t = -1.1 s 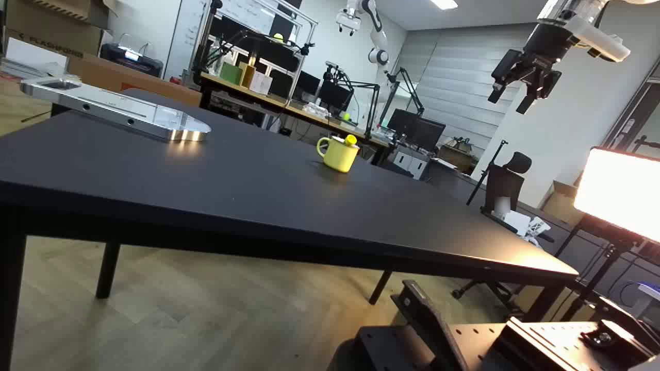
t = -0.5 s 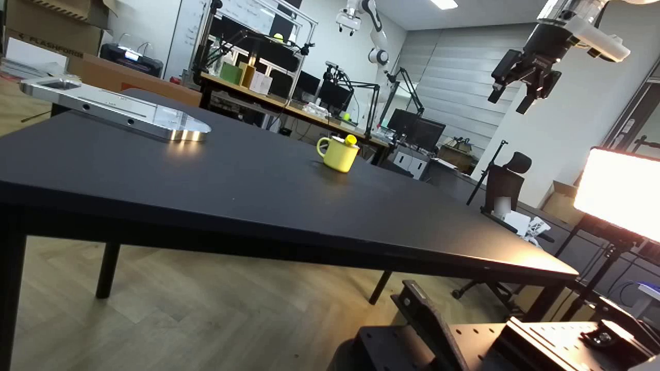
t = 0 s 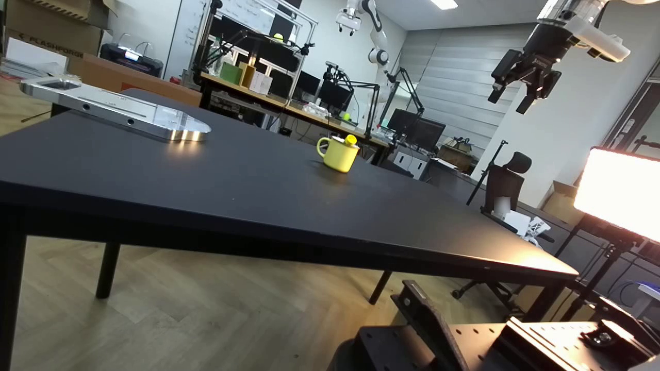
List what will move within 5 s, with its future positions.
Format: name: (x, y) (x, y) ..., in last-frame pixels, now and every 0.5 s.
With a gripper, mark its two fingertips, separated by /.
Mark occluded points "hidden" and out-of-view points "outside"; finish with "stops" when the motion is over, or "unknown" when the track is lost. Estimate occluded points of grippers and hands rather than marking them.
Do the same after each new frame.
gripper: (518, 112)/(493, 102) (518, 112)/(493, 102) (518, 112)/(492, 102) (476, 121)/(455, 115) (424, 122)/(406, 118) (388, 122)/(370, 118) (376, 124)/(357, 120) (371, 130)/(351, 126) (363, 140)/(344, 136) (353, 144)/(344, 142) (360, 140)/(352, 138)

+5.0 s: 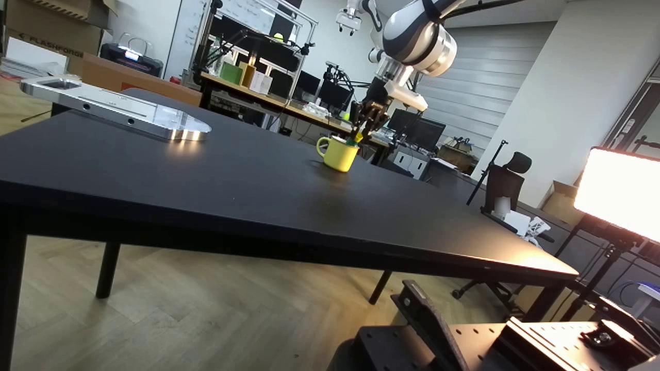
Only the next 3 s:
green and yellow glue stick: (350, 148) (386, 148) (423, 148) (437, 159) (436, 177) (434, 186) (430, 190)
gripper: (360, 140)/(352, 138) (386, 114)/(378, 111) (433, 126)/(424, 124) (454, 152)/(445, 149) (452, 169)/(443, 165) (444, 179)/(435, 175) (444, 183)/(432, 176)

